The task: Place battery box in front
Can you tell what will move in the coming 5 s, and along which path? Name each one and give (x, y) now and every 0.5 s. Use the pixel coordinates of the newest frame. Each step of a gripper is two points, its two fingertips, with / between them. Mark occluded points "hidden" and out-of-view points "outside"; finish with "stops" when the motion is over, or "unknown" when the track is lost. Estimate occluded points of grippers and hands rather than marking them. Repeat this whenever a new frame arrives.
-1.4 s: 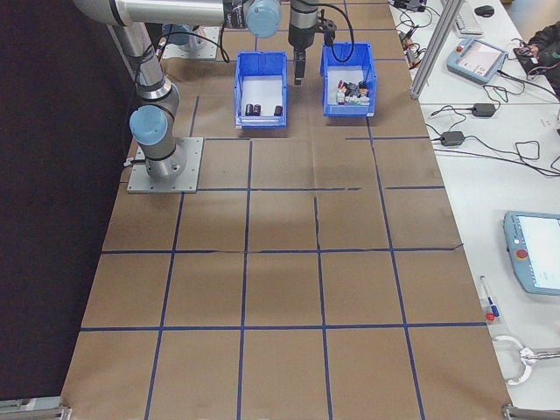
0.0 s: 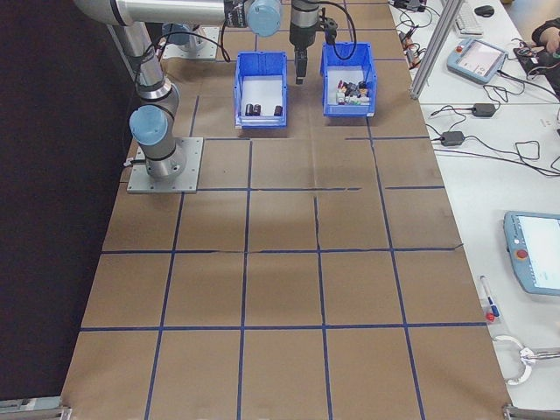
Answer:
blue bin with colorful push buttons: (348, 80) (348, 80) (348, 80) (348, 80) (348, 80) (348, 80) (348, 80) (349, 78) (351, 76) (357, 84) (365, 95)
robot's left gripper: outside outside outside/(286, 2) (272, 4)/(274, 15) (251, 20)/(262, 30) (235, 36)/(254, 43) (231, 53)/(252, 55) (226, 65)/(247, 66) (227, 74)/(248, 75) (226, 80)/(244, 81) (238, 85)/(238, 86)
robot's right gripper: (298, 67)/(299, 84) (307, 66)/(311, 84) (315, 55)/(325, 72) (318, 55)/(338, 64) (319, 48)/(341, 50) (314, 47)/(335, 46) (313, 61)/(333, 60) (322, 71)/(330, 70) (330, 70)/(330, 70) (334, 63)/(334, 63) (342, 76)/(342, 76)

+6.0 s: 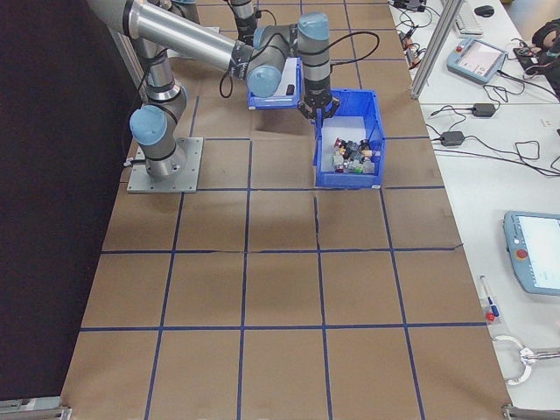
blue bin with dark batteries: (275, 73) (296, 69) (318, 66) (339, 63) (343, 69) (347, 75) (349, 79) (346, 81) stops
blue bin with colorful push buttons: (348, 139) (343, 142) (338, 146) (333, 149) (320, 148) (308, 148) (298, 146) (292, 138) (285, 129) (277, 119) (268, 108)
robot's left gripper: (256, 65)/(256, 65) (278, 43)/(278, 43) (307, 41)/(307, 41) (320, 60)/(320, 60) (326, 71)/(326, 71) (326, 74)/(327, 74) (314, 73)/(335, 71) (310, 61)/(331, 62) (309, 12)/(328, 20) outside outside
robot's right gripper: (319, 127)/(319, 127) (304, 138)/(304, 138) (302, 138)/(302, 138) (301, 138)/(301, 138) (295, 139)/(295, 139) (278, 139)/(278, 139) (270, 137)/(270, 137) (265, 132)/(265, 132) (259, 121)/(259, 121) (252, 107)/(252, 107) (245, 98)/(245, 98)

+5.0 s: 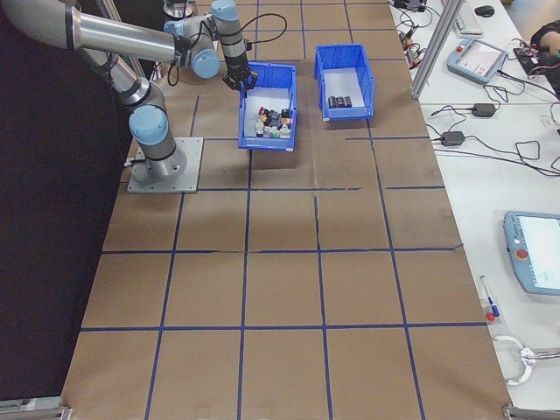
blue bin with colorful push buttons: (268, 107) (269, 101) (270, 95) (271, 93) (271, 95) stops
robot's right gripper: (245, 97)/(245, 97) (244, 92)/(244, 92) (247, 88)/(247, 88) (249, 87)/(249, 87) (248, 88)/(251, 88) (238, 86)/(259, 84) (241, 80)/(262, 78) (251, 74)/(272, 73) (266, 79)/(283, 87) (283, 69)/(289, 86) (296, 64)/(295, 82)

